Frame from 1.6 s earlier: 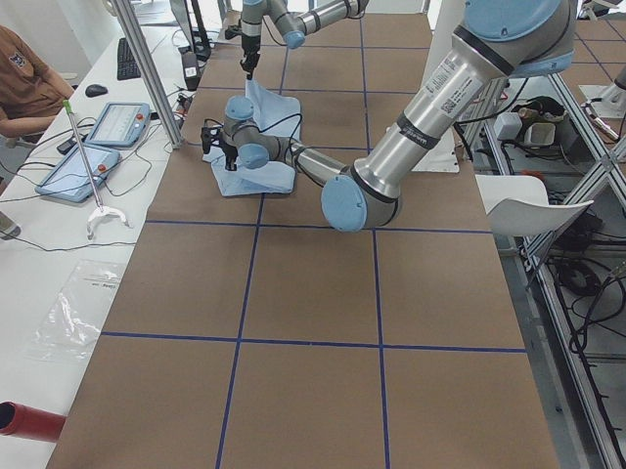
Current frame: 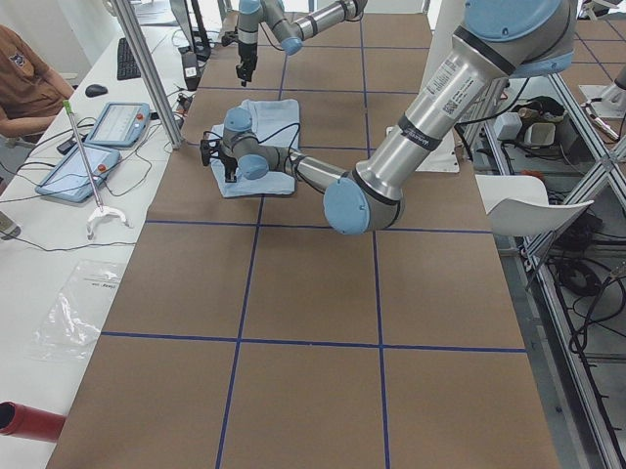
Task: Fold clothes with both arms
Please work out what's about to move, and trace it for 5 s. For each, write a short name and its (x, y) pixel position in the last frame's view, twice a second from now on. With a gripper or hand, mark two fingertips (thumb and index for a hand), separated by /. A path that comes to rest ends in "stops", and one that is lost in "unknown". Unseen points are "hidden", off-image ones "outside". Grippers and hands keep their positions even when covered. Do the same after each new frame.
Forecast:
light blue shirt: (257, 148) (257, 148) (256, 148) (256, 148) (258, 146) (264, 142) (284, 134) (314, 123) (334, 117) stops
robot's left gripper: (229, 181)/(229, 179) (234, 188)/(232, 169) (238, 184)/(236, 163) (238, 184)/(236, 162) (238, 184)/(236, 162) (238, 183)/(236, 162) (242, 178)/(239, 156) (247, 176)/(245, 154) (255, 175)/(254, 154) (293, 162)/(289, 142) (331, 161)/(324, 144)
robot's right gripper: (246, 87)/(250, 83) (249, 88)/(257, 80) (276, 100)/(282, 91) (287, 107)/(292, 98) (292, 106)/(294, 103) (302, 97)/(302, 97) (331, 85)/(331, 85) (376, 79)/(376, 79) (397, 82)/(396, 80) (375, 85)/(371, 79) (361, 79)/(357, 73)

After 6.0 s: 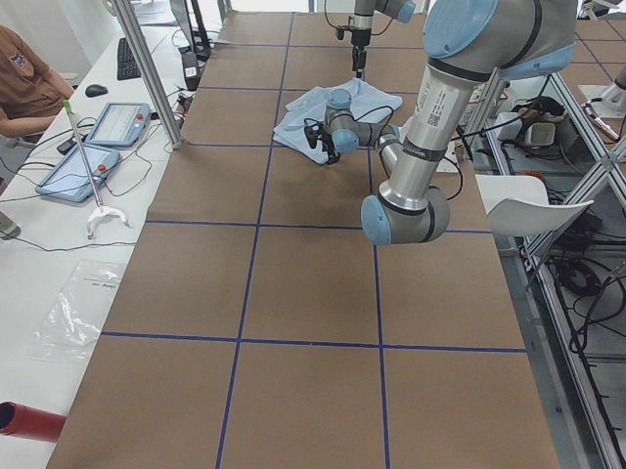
light blue shirt: (333, 118) (333, 118) (332, 117) (323, 122) (300, 133) (296, 135) (293, 138) stops
robot's left gripper: (330, 164)/(325, 152) (330, 163)/(326, 153) (324, 154)/(323, 154) (291, 151)/(291, 151) (245, 151)/(245, 151) (227, 155)/(226, 150) (228, 159)/(226, 140) (250, 157)/(248, 136) (261, 151)/(258, 130) stops
robot's right gripper: (359, 79)/(356, 72) (359, 78)/(355, 72) (357, 77)/(354, 71) (352, 75)/(349, 69) (343, 78)/(341, 72) (338, 83)/(336, 77) (329, 97)/(328, 89) (328, 115)/(324, 103) (334, 129)/(328, 115) (338, 133)/(331, 118) (338, 132)/(331, 118)

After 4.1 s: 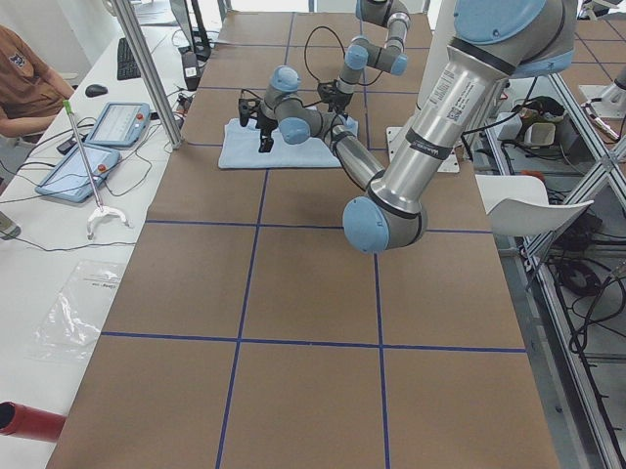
robot's left gripper: (261, 152)/(259, 130) (261, 153)/(259, 131) (262, 153)/(259, 131) (263, 151)/(260, 129) (265, 149)/(262, 127) (273, 150)/(270, 128) (319, 160)/(314, 141) (357, 164)/(349, 148) (361, 167)/(354, 154) (358, 166)/(353, 156) (355, 158)/(354, 156)
robot's right gripper: (336, 131)/(330, 117) (339, 133)/(331, 118) (338, 132)/(331, 117) (332, 121)/(325, 107) (335, 94)/(328, 80) (333, 94)/(326, 80) (339, 97)/(335, 87) (343, 98)/(341, 88) stops

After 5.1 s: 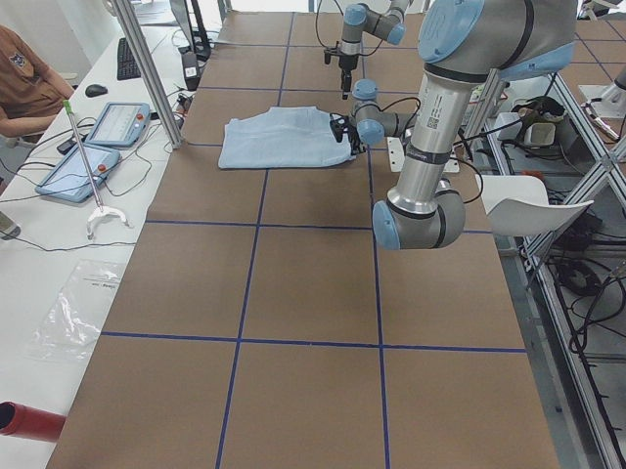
light blue shirt: (289, 139) (288, 139) (288, 139) (288, 139) (288, 139) (293, 138) (307, 138) (320, 137) (322, 138) (316, 140) (310, 142)
robot's left gripper: (354, 155)/(354, 155) (351, 149)/(351, 149) (349, 149)/(349, 149) (349, 148)/(349, 148) (349, 148)/(349, 148) (348, 148)/(348, 148) (355, 138)/(355, 138) (380, 123)/(380, 123) (382, 117)/(382, 117) (343, 121)/(343, 120) (306, 128)/(306, 127)
robot's right gripper: (345, 100)/(344, 91) (352, 116)/(356, 106) (348, 128)/(357, 118) (348, 130)/(357, 120) (351, 129)/(355, 125) (353, 125)/(353, 125) (358, 116)/(358, 116) (375, 100)/(375, 99) (373, 97)/(373, 97) (341, 101)/(341, 101) (312, 103)/(313, 103)

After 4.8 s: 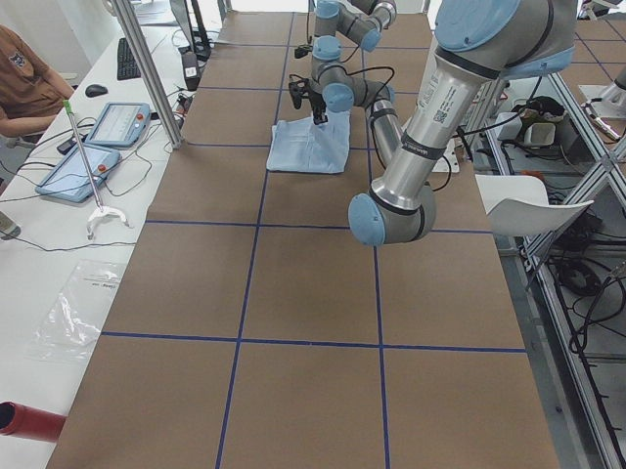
robot's left gripper: (317, 124)/(317, 124) (291, 136)/(291, 136) (280, 142)/(280, 142) (274, 146)/(274, 145) (266, 159)/(262, 141) (269, 163)/(266, 142) (270, 163)/(268, 142) (271, 164)/(269, 144) (269, 166)/(270, 144) (257, 205)/(265, 182) (246, 259)/(260, 234)
robot's right gripper: (320, 102)/(320, 102) (298, 109)/(298, 109) (283, 116)/(283, 116) (280, 119)/(281, 118) (276, 115)/(284, 109) (293, 133)/(299, 124) (291, 146)/(292, 133) (268, 143)/(270, 129) (250, 114)/(252, 102) (262, 62)/(261, 52) (286, 29)/(282, 20)

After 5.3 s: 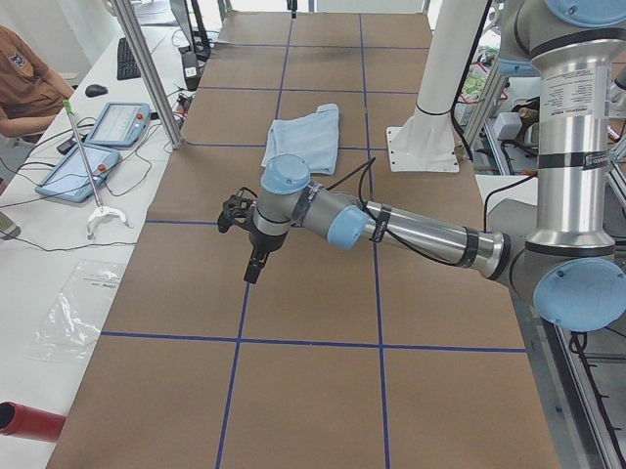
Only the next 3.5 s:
hand on the left: outside outside outside (51, 85)/(58, 90) (55, 88)/(62, 94) (63, 94)/(69, 102) (66, 99)/(71, 107) (60, 100)/(64, 107)
robot's left gripper: (251, 281)/(264, 252) (258, 310)/(268, 279) (272, 319)/(281, 287) (272, 354)/(284, 320) (268, 355)/(281, 321) (266, 352)/(279, 319) (266, 351)/(278, 318) (267, 349)/(276, 315)
robot's right gripper: (295, 20)/(291, 12) (308, 13)/(306, 6) (314, 6)/outside (318, 2)/outside (319, 0)/outside (316, 3)/outside stops

